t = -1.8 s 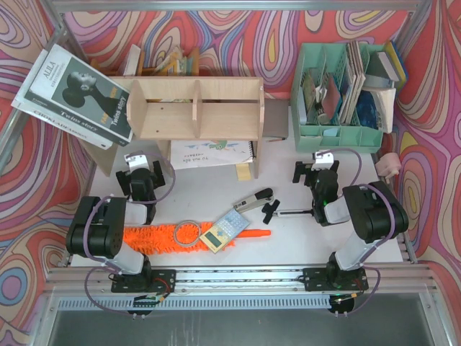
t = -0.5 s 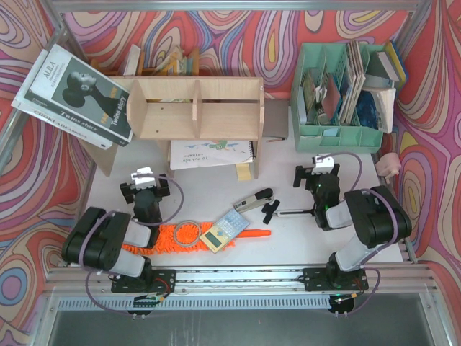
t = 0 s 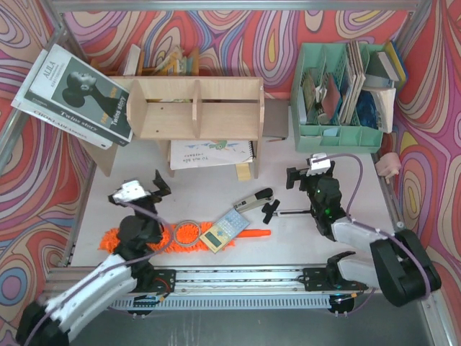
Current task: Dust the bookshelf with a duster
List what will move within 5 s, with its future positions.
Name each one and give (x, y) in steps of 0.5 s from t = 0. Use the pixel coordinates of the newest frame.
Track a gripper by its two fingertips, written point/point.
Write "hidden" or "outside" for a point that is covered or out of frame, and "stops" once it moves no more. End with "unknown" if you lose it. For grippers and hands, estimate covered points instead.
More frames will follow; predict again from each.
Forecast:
robot's left gripper: (129, 179)/(156, 170) (125, 191)/(151, 181) (137, 189)/(163, 177) (131, 208)/(155, 195) (147, 214)/(171, 205) (154, 212)/(177, 207) stops
robot's right gripper: (289, 169)/(313, 164) (292, 158)/(314, 164) (274, 176)/(295, 179) (234, 208)/(259, 214) (224, 216)/(248, 227) (213, 222)/(237, 234) (215, 224)/(237, 237) (214, 225)/(236, 237) (214, 226)/(236, 238) stops

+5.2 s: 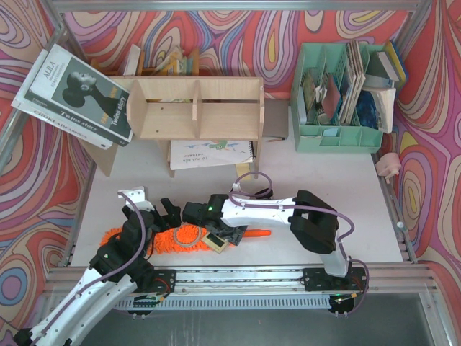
yellow and blue calculator: (226, 231) (228, 228) (237, 224) (256, 226) (280, 236) (286, 240) (285, 241) (285, 241) (285, 241) (284, 238) (282, 234)
robot's right gripper: (216, 228)/(234, 238) (218, 226)/(236, 235) (225, 219)/(243, 229) (252, 219)/(269, 232) (280, 234)/(297, 247) (282, 236)/(298, 249) (280, 234)/(297, 250) (279, 235)/(296, 251) (278, 233)/(294, 250) (279, 229)/(293, 245) (272, 215)/(291, 234)

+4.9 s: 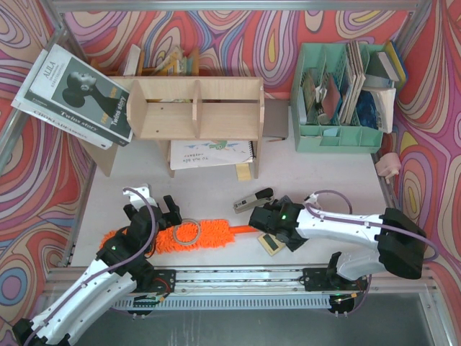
thin tape ring: (187, 231) (187, 231) (187, 231) (187, 231) (187, 231) (187, 231) (187, 232) (187, 234) (193, 233) (198, 231) (198, 231)
robot's right gripper: (274, 218)/(291, 238) (245, 216)/(270, 223) (200, 225)/(215, 221) (195, 230)/(204, 225) (195, 230)/(201, 227) (197, 231)/(202, 228) (196, 231)/(201, 229) (200, 229)/(203, 228) (208, 223)/(211, 222) (208, 224)/(215, 222) (208, 227)/(214, 225)

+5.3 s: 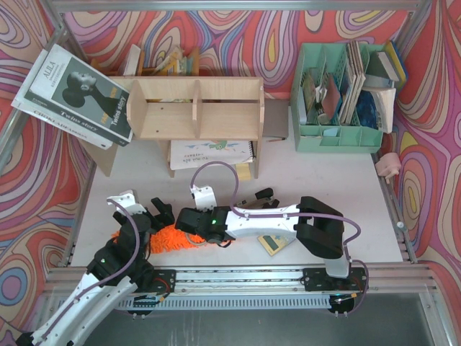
orange fluffy duster: (189, 234) (189, 234) (189, 234) (189, 234) (189, 234) (189, 234) (189, 234) (189, 234) (189, 234) (189, 231) (186, 224)
thin tape ring: (198, 231) (199, 231) (201, 222) (204, 204) (206, 198) (207, 201) stops
robot's left gripper: (146, 213)/(169, 205) (147, 213)/(170, 205) (147, 213)/(170, 205) (147, 213)/(170, 205) (147, 213)/(170, 205) (146, 215)/(170, 206) (142, 220)/(162, 204) (139, 226)/(156, 206) (139, 228)/(154, 206) (136, 230)/(148, 206) (131, 229)/(141, 205)
robot's right gripper: (208, 228)/(214, 226) (210, 227)/(213, 226) (213, 220)/(216, 220) (217, 201)/(220, 201) (215, 194)/(219, 194) (210, 198)/(227, 193) (210, 219)/(223, 203) (205, 235)/(215, 212) (205, 244)/(211, 221) (205, 237)/(208, 224) (202, 227)/(203, 221)

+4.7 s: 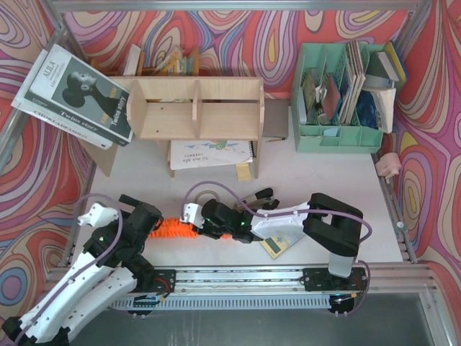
orange fluffy duster: (189, 228) (185, 222) (177, 216) (168, 214) (161, 215) (158, 217) (140, 214) (127, 214) stops
robot's left gripper: (134, 229)/(145, 205) (130, 228)/(139, 203) (131, 228)/(140, 203) (136, 225)/(144, 201) (140, 219)/(146, 203) (142, 207)/(142, 207) (124, 205)/(125, 201) (111, 203)/(112, 200) (108, 203)/(109, 199) (111, 202)/(112, 199) (112, 202)/(113, 199)
robot's right gripper: (203, 230)/(204, 223) (201, 225)/(202, 219) (194, 219)/(196, 213) (189, 221)/(191, 215) (186, 223)/(187, 217) (183, 227)/(185, 220) (186, 232)/(193, 208) (200, 243)/(206, 219) (200, 245)/(206, 222) (198, 241)/(204, 221) (198, 237)/(202, 223)

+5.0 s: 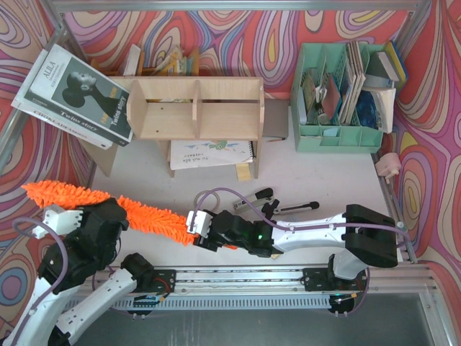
orange fluffy duster: (123, 213) (124, 212) (127, 211) (146, 203) (142, 181) (124, 154) (114, 144) (113, 140) (113, 136) (118, 139) (137, 151)
robot's left gripper: (112, 202)/(113, 199) (110, 203)/(111, 200) (108, 211)/(110, 196) (94, 220)/(101, 196) (105, 218)/(118, 198) (136, 209)/(157, 197) (154, 204)/(177, 199) stops
robot's right gripper: (198, 237)/(202, 223) (198, 233)/(200, 226) (203, 232)/(206, 225) (215, 227)/(218, 220) (217, 208)/(220, 201) (205, 176)/(208, 170) (199, 167)/(202, 161) (208, 172)/(210, 165) (211, 166)/(213, 160) (201, 149)/(203, 142) (214, 159)/(215, 153)

